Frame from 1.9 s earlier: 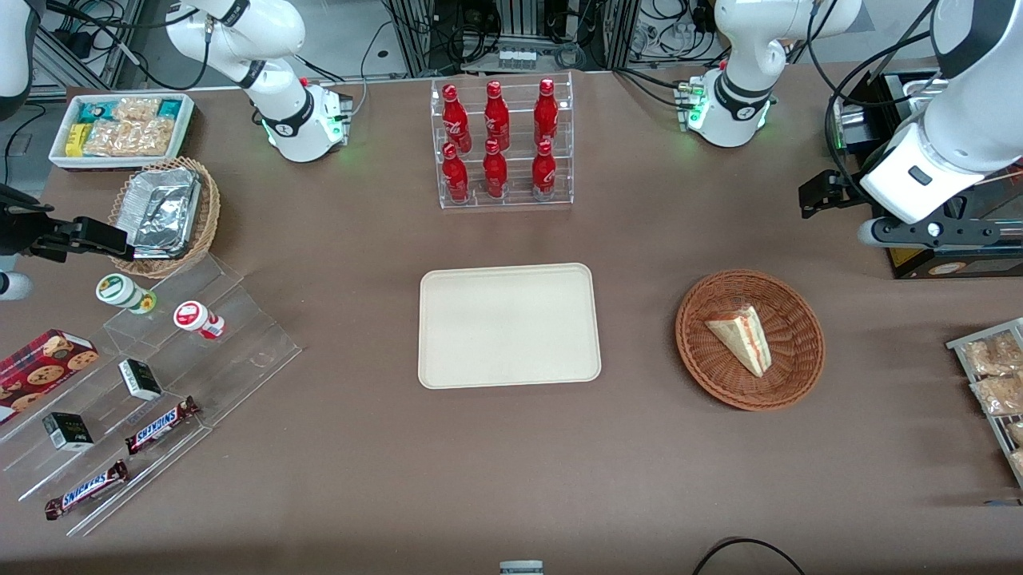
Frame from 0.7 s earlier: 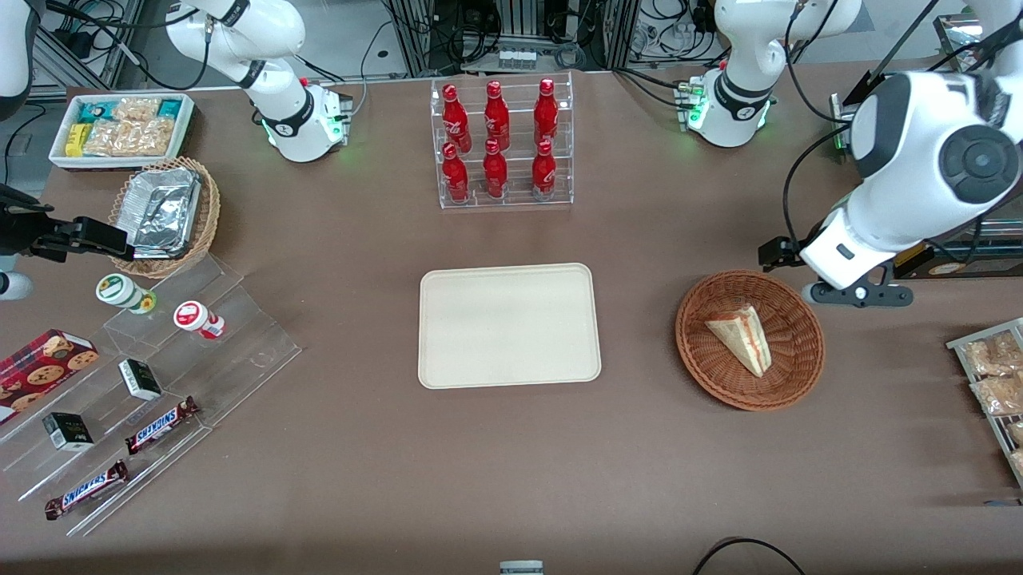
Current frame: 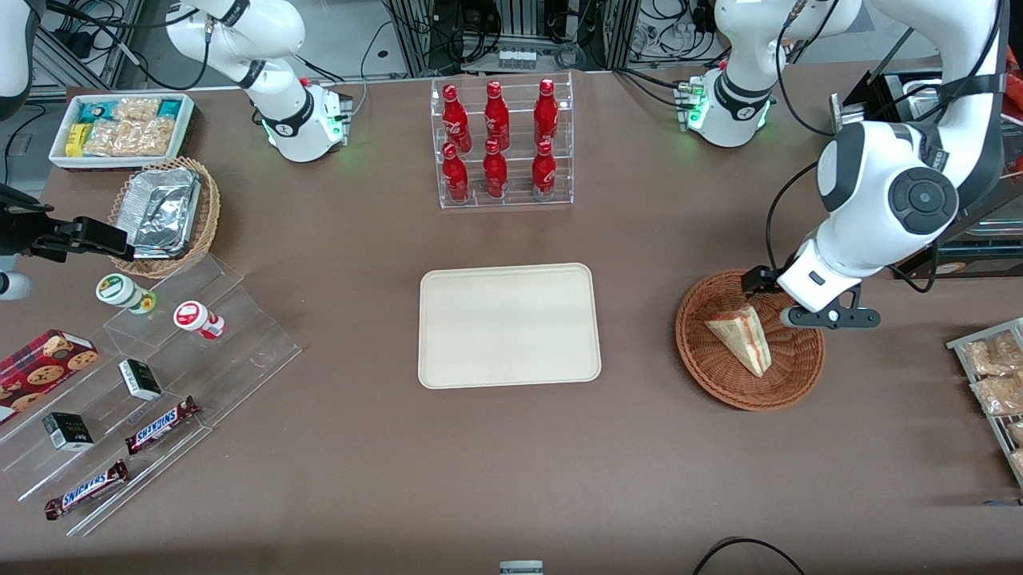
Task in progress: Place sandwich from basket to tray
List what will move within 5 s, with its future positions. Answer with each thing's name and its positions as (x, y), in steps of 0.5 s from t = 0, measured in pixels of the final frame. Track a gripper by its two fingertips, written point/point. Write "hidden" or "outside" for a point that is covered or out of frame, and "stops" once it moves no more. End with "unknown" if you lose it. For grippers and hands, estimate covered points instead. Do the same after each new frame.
triangular wrapped sandwich: (742, 339) (742, 339) (742, 339) (742, 339) (742, 339) (742, 339) (736, 337) (728, 334) (682, 331) (624, 330) (567, 327)
gripper: (750, 295)/(801, 296) (747, 312)/(791, 299) (744, 325)/(779, 300) (736, 327)/(769, 301) (730, 333)/(762, 307) (731, 332)/(751, 315) (740, 327)/(749, 320) (738, 317)/(744, 314) (679, 306)/(686, 305) (621, 305)/(628, 304) (556, 302)/(563, 301)

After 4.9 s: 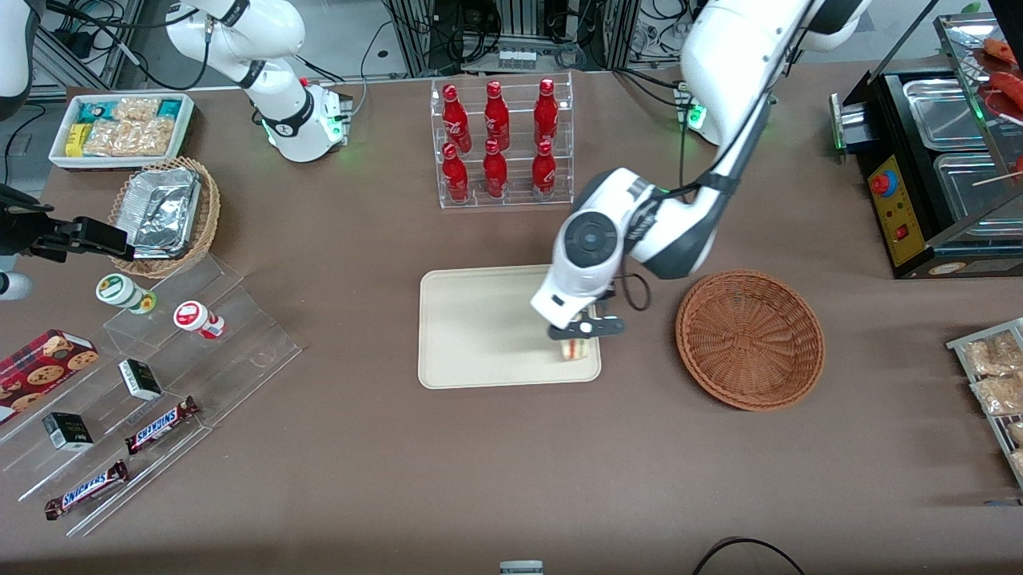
triangular wrapped sandwich: (572, 327) (546, 325) (519, 322) stops
gripper: (570, 303)/(577, 303) (517, 299)/(524, 298) (507, 298)/(514, 297) (509, 302)/(516, 300) (501, 310)/(527, 303) (483, 308)/(526, 299) (513, 317)/(561, 306) (581, 321)/(632, 313) (597, 314)/(649, 306) (622, 311)/(676, 302) (682, 298)/(738, 293)

